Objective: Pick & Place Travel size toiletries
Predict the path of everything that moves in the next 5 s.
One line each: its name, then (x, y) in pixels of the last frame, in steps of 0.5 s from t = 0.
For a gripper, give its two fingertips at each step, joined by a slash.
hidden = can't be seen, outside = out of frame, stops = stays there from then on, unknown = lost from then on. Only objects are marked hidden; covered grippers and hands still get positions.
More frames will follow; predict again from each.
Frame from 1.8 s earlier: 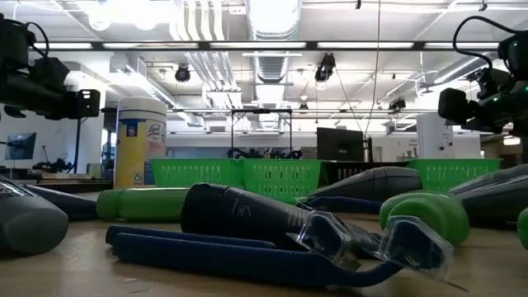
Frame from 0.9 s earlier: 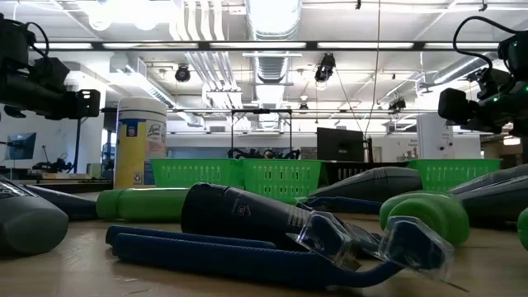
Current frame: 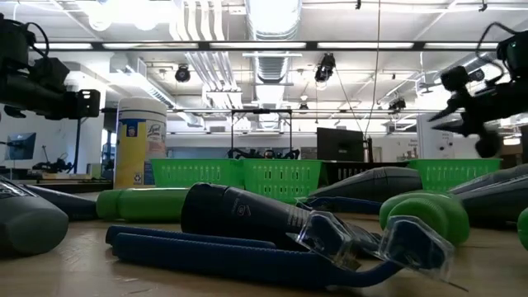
gray toiletry tube: (495, 190) (495, 190) (495, 190) (495, 190) (495, 190) (495, 190) (495, 190) (493, 190) (440, 146) (368, 96) (350, 143)
robot's right gripper: (426, 122)/(429, 127) (410, 30)/(408, 36) outside (523, 19)/(525, 21) outside (487, 105)/(507, 129) (515, 176)/outside (502, 221)/outside (475, 155)/(498, 164) (328, 110)/(353, 122) (324, 158)/(350, 165)

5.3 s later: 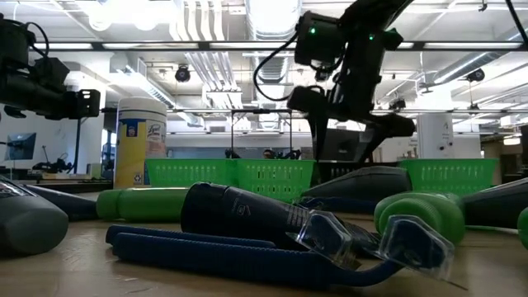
gray toiletry tube: (507, 204) (507, 204) (507, 204) (484, 191) (424, 160) (365, 129) hidden hidden hidden hidden hidden
robot's right gripper: (317, 163)/(352, 172) (419, 91)/(441, 125) outside outside outside (329, 105)/(351, 115) (316, 147)/(341, 156) (309, 128)/(343, 141) (367, 111)/(395, 134) (384, 169)/(402, 179) (360, 212)/(379, 211)

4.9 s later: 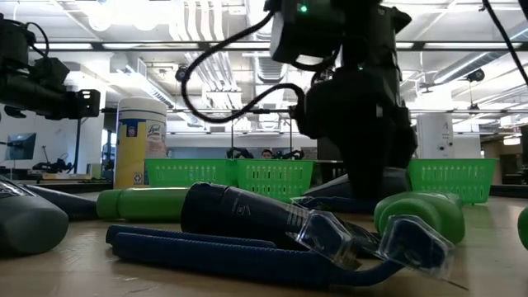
gray toiletry tube: (361, 187) (366, 167) (344, 113) (346, 157) stops
robot's left gripper: (83, 117)/(89, 117) (84, 117)/(89, 118) (84, 117)/(89, 118) (84, 117)/(89, 118) (108, 98)/(110, 92) outside (109, 28)/(100, 16) outside outside (35, 51)/outside (31, 73)/outside
robot's right gripper: (366, 209)/(385, 210) (371, 149)/(379, 154) (334, 115)/(356, 123) (326, 130)/(363, 142) (316, 101)/(352, 116) (323, 103)/(355, 116) (323, 99)/(357, 114) (326, 94)/(359, 112) (331, 94)/(356, 111) (341, 92)/(362, 108) (342, 93)/(361, 107)

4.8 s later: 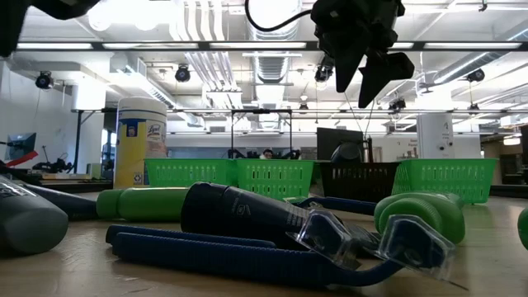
gray toiletry tube: (20, 216) (20, 216) (20, 216) (50, 185) (100, 133) (151, 81) (222, 50) (285, 31) (294, 48) (305, 78) (323, 115)
robot's left gripper: (0, 48)/outside (0, 120)/outside (2, 135)/outside (3, 177)/outside outside (114, 130)/(71, 137) (239, 64)/(233, 57) (277, 57)/(279, 51) (281, 67)/(283, 64) (266, 89)/(267, 93) (211, 95)/(216, 94)
robot's right gripper: (342, 92)/(362, 107) (341, 92)/(362, 107) (339, 91)/(363, 109) (339, 91)/(364, 109) (359, 67)/(376, 89) outside/(453, 28) outside/(340, 36) outside/(325, 49) (296, 23)/(308, 48) (315, 73)/(325, 85) (326, 105)/(335, 108)

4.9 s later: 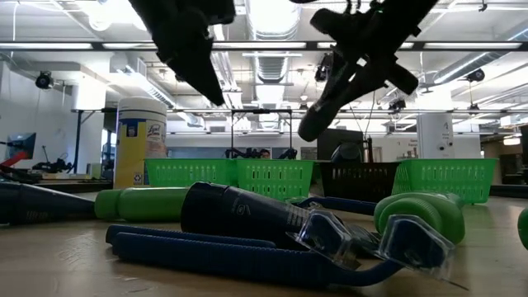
gray toiletry tube: (323, 111) (322, 131) (321, 151) (320, 163) stops
navy toiletry tube: (37, 204) (37, 204) (37, 204) (37, 204) (37, 204) (37, 204) (123, 118) (195, 133) (191, 177) stops
robot's left gripper: (217, 102)/(220, 103) (186, 91)/(195, 84) (169, 110)/(173, 100) (79, 151)/(76, 136) (16, 197)/(16, 197) (22, 222)/(9, 232) (125, 119)/(132, 111) (189, 142)/(205, 134) (188, 121)/(204, 105) (114, 78)/(95, 54) (26, 77)/outside
robot's right gripper: (325, 101)/(334, 106) (325, 125)/(335, 125) (323, 122)/(344, 122) (339, 106)/(369, 106) (342, 103)/(368, 104) (352, 99)/(374, 100) (360, 62)/(380, 68) (358, 66)/(384, 74) (332, 39)/(344, 65) (328, 102)/(320, 124) (251, 160)/(266, 171)

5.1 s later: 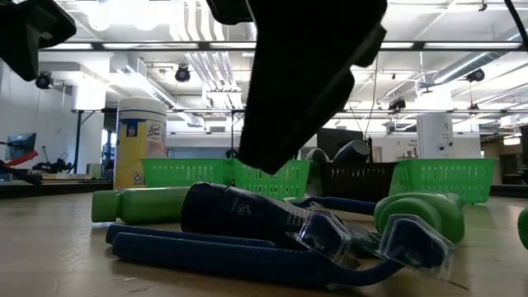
navy toiletry tube: (272, 221) (276, 220) (278, 213) (264, 162) (220, 52) (213, 31) (214, 21) (216, 28) (212, 84) (208, 140) (206, 163)
green bottle: (420, 221) (420, 221) (424, 222) (443, 224) (450, 224) stops
robot's left gripper: (27, 75)/outside (31, 74)/outside (43, 74)/outside (64, 52)/outside (141, 4)/(99, 14) (184, 11)/(150, 29) (202, 23)/(175, 42) (197, 21)/(183, 31) (184, 61)/(170, 71) (180, 73)/(180, 77) (187, 103)/(187, 104)
robot's right gripper: (254, 163)/(270, 171) (245, 223)/(269, 212) (277, 254)/(285, 237) (246, 155)/(249, 157) (206, 53)/(210, 60) (199, 27)/(202, 36) (198, 21)/(202, 31) (197, 16)/(205, 34) (219, 36)/(233, 63) outside/(292, 16) outside/(328, 20)

